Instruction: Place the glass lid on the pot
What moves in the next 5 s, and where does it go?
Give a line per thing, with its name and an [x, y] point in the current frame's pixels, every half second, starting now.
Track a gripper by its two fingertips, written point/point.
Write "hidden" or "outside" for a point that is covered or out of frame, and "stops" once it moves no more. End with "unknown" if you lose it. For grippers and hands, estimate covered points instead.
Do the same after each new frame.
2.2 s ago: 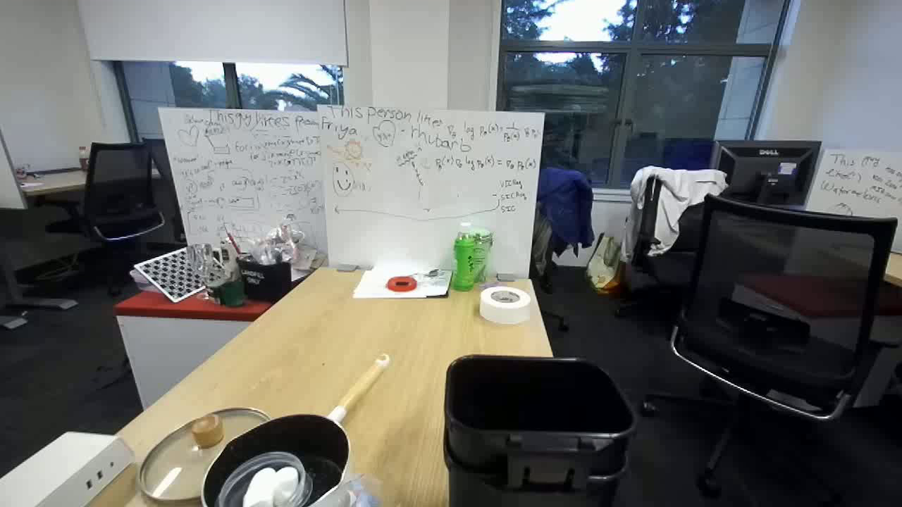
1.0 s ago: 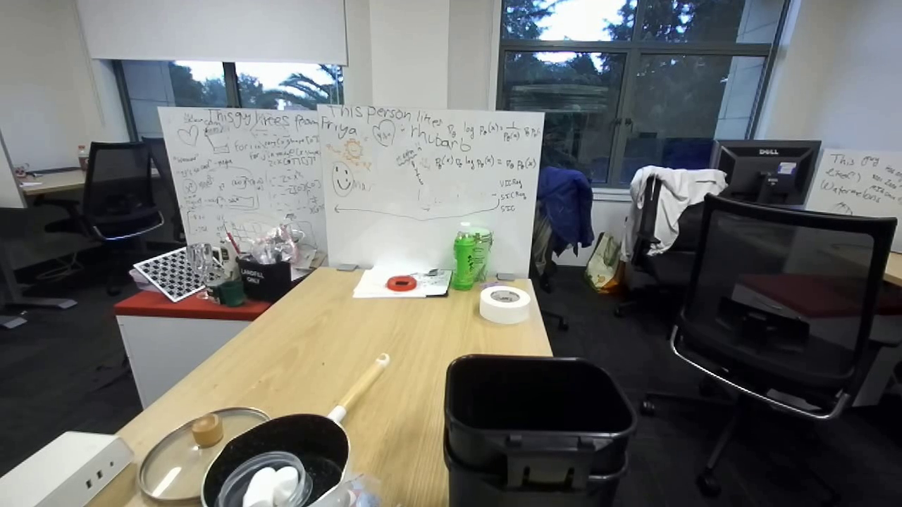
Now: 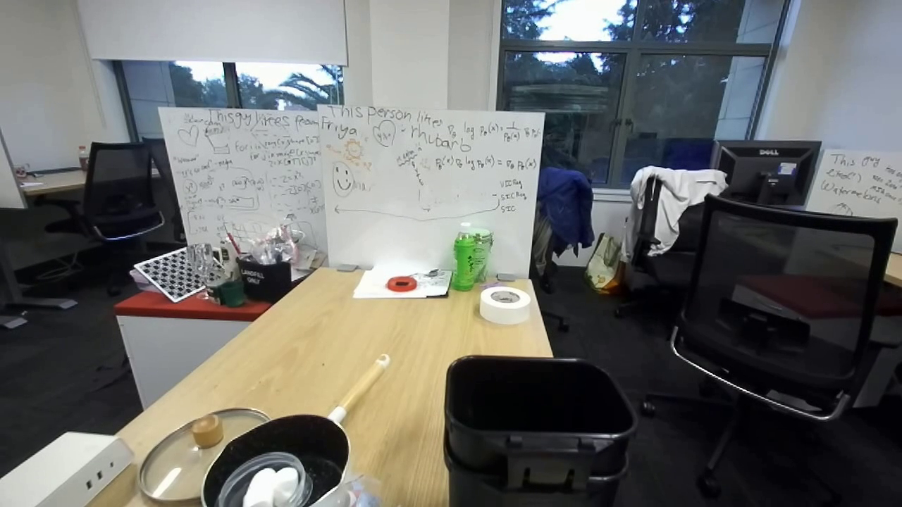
gripper: outside outside/[22, 233] [76, 303]/[123, 266] [74, 301]/[121, 264] [101, 341]/[159, 302] [122, 402]/[181, 364] [126, 401]/[183, 363] [137, 421]/[196, 383] [153, 439]/[210, 401] [166, 439]/[223, 402] [176, 444]/[233, 409]

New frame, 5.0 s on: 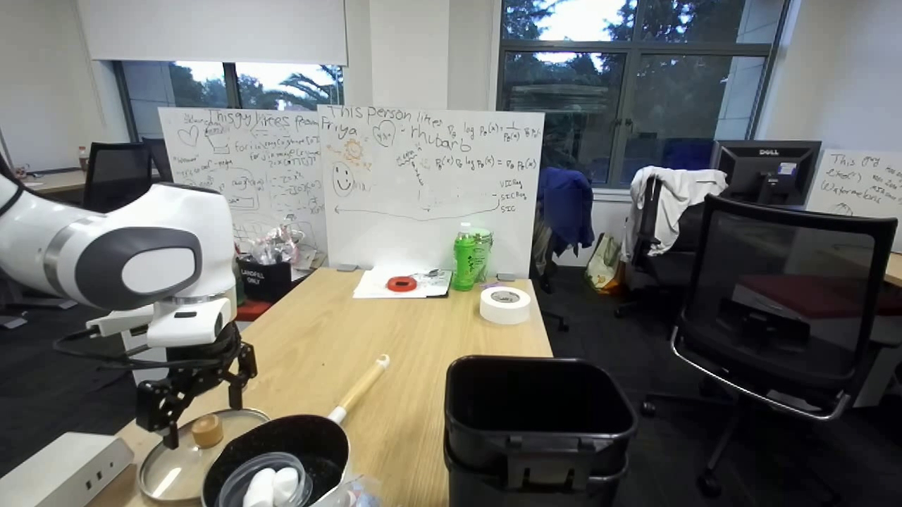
glass lid with wooden knob: [204, 453] [204, 453] [204, 453] [204, 453] [211, 439] [213, 400] [222, 362] [238, 361] [248, 374] [255, 380] [258, 383]
gripper: [176, 444]/[233, 409] [174, 450]/[232, 415] [183, 451]/[227, 425] [196, 445]/[221, 429] [201, 434]/[226, 419] [207, 391]/[230, 377] [211, 349]/[235, 336] [229, 350]/[256, 338] [244, 365]/[274, 357] stops

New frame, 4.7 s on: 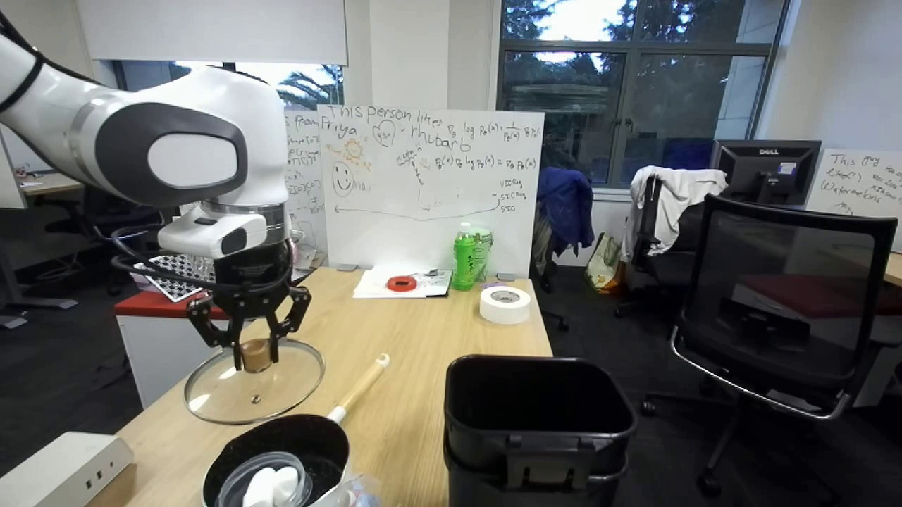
glass lid with wooden knob: [255, 380] [260, 386] [275, 398] [284, 421] [273, 450] [270, 462] [274, 464] [277, 465] [279, 465] [273, 468] [267, 470]
gripper: [243, 367]/[274, 360] [244, 370]/[275, 363] [263, 381]/[294, 374] [280, 404]/[313, 397] [265, 431]/[299, 424] [255, 447]/[290, 439] [262, 444]/[296, 435] [265, 445]/[299, 437] [265, 446]/[299, 437] [257, 451]/[292, 443] [254, 451]/[289, 444]

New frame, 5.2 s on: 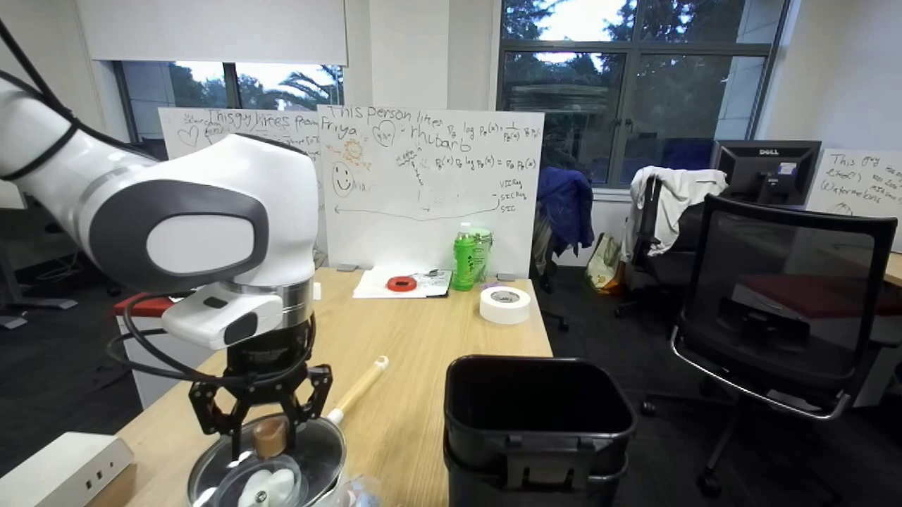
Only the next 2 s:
gripper: [242, 457]/[289, 448] [215, 463]/[297, 449] [234, 459]/[313, 442] [264, 448]/[324, 433] [271, 434]/[344, 414]

